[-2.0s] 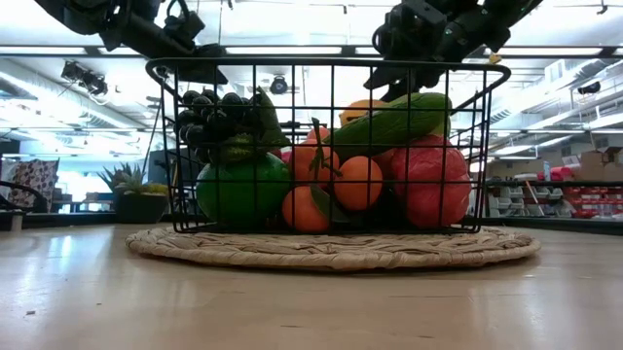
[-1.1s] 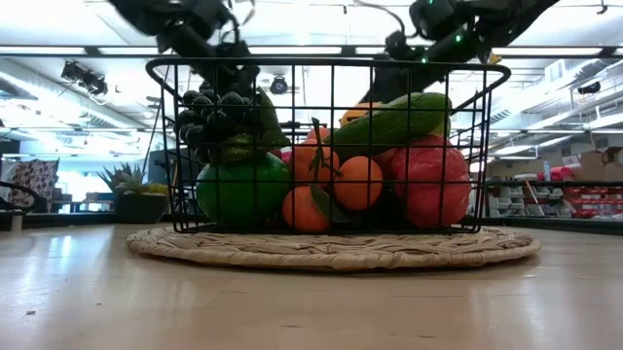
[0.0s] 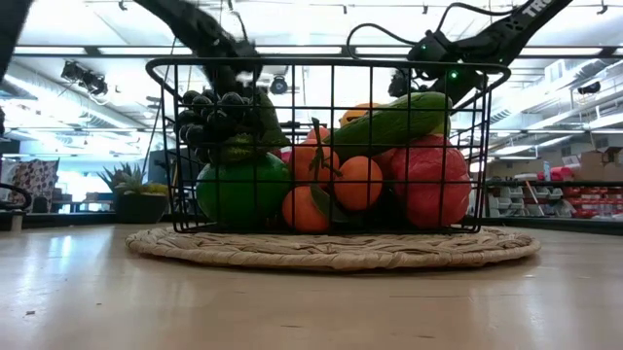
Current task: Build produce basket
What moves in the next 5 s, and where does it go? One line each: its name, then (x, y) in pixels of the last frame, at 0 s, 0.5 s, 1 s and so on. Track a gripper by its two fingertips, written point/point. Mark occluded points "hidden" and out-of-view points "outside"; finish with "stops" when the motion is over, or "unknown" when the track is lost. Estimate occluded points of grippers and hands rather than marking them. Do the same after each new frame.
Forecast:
robot's left gripper: (249, 144)/(258, 146) (244, 172)/(255, 164) (238, 197)/(251, 189) (240, 197)/(251, 190) (240, 194)/(246, 190) (242, 151)/(248, 148) (266, 106)/(268, 103) (231, 130)/(240, 128) (238, 163)/(248, 161) (241, 165)/(250, 163) (235, 182)/(242, 182)
robot's right gripper: (380, 148)/(394, 150) (380, 148)/(393, 150) (384, 153)/(398, 154) (384, 153)/(397, 154) (385, 154)/(398, 155) (385, 154)/(398, 155) (385, 154)/(398, 155) (385, 156)/(398, 157) stops

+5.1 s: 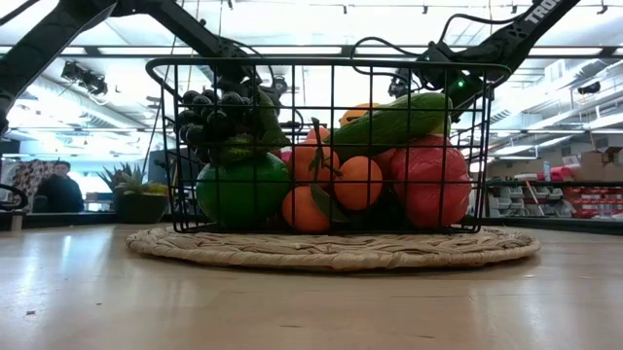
robot's left gripper: (234, 185)/(241, 184) (240, 181)/(247, 181) (236, 192)/(243, 194) (240, 192)/(241, 192) (243, 155)/(243, 155) (239, 171)/(244, 170) (229, 185)/(240, 186) (233, 187)/(241, 187) (232, 190)/(238, 190) (234, 190)/(234, 191) (232, 173)/(232, 173)

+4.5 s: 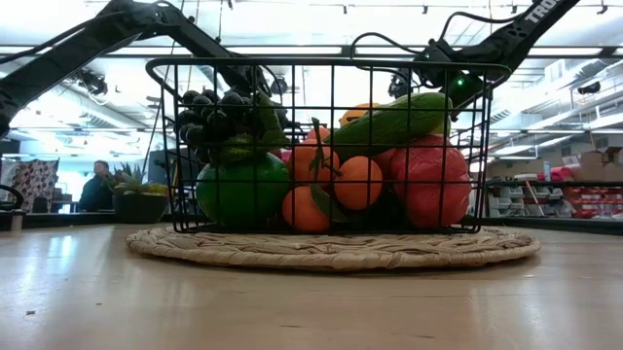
pinkish red round fruit: hidden hidden hidden (291, 79) (288, 94) (289, 114) stops
robot's left gripper: (234, 190)/(234, 191) (232, 173)/(232, 173) (262, 108)/(262, 108) (290, 59)/(290, 59) (289, 67)/(289, 66) (281, 101)/(282, 95) (269, 109)/(277, 107) (262, 153)/(274, 146) (250, 187)/(267, 180) (258, 194)/(276, 186) (255, 211)/(272, 204)

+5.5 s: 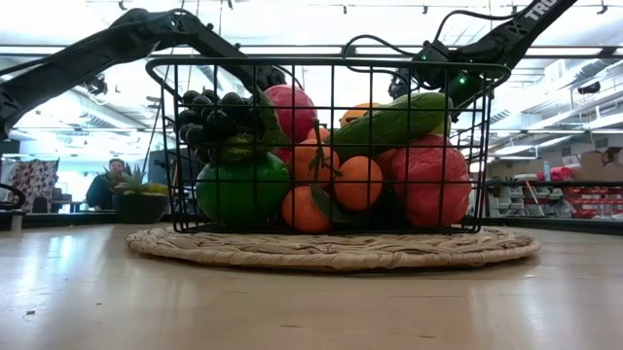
green pear: hidden hidden hidden hidden hidden (308, 61) (313, 39) (305, 60) (295, 110) stops
robot's left gripper: (259, 212)/(273, 206) (261, 198)/(271, 192) (281, 169)/(291, 162) (288, 132)/(295, 124) (297, 85)/(301, 71) (309, 54)/(312, 32) (314, 36)/(316, 16) (311, 42)/(311, 19) (289, 91)/(295, 77) (311, 16)/(321, 6) (294, 21)/(306, 15)
robot's right gripper: (382, 162)/(392, 165) (383, 162)/(393, 165) (383, 162)/(393, 165) (383, 162)/(393, 165) (383, 161)/(393, 164) (381, 161)/(391, 164) (384, 170)/(394, 173) (384, 169)/(393, 173) (385, 171)/(394, 174) (379, 168)/(388, 173) (371, 155)/(380, 161)

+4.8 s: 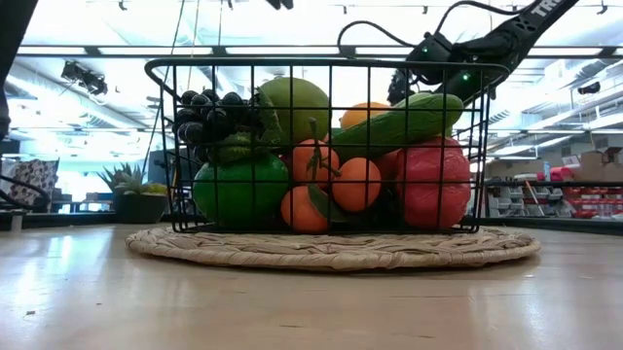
robot's left gripper: (281, 9)/(293, 9) (323, 52)/(334, 46) (310, 93)/(318, 86) (292, 87)/(297, 75) (284, 91)/(287, 76) (283, 97)/(285, 85) stops
robot's right gripper: (375, 160)/(384, 164) (379, 163)/(387, 168) (383, 164)/(390, 170) (381, 160)/(391, 165) (368, 182)/(378, 187) (354, 190)/(364, 190) (345, 191)/(358, 194) (336, 197)/(355, 202) (329, 218)/(349, 220) (329, 219)/(347, 221) (329, 221)/(341, 220)

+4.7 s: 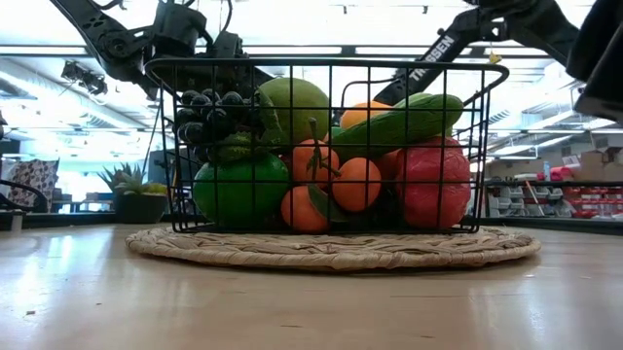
dark red onion: hidden hidden hidden (374, 54) (383, 12) (380, 27) (368, 66) (364, 82) (366, 88) (368, 93) (368, 93)
robot's left gripper: (285, 99)/(286, 87) (285, 98)/(286, 87) (286, 94)/(287, 83) (286, 95)/(287, 85) (287, 105)/(288, 92) (295, 82)/(292, 66) (296, 64)/(289, 45) (297, 57)/(289, 36) (297, 58)/(289, 38) (296, 56)/(288, 34) (277, 22)/outside
robot's right gripper: (329, 220)/(345, 220) (338, 216)/(349, 213) (360, 123)/(371, 128) (364, 62)/(373, 79) (373, 16)/(382, 46) (381, 28)/(392, 60) (347, 43)/(369, 77) (348, 47)/(372, 83) (364, 20)/(385, 56) (392, 39)/(398, 54) outside

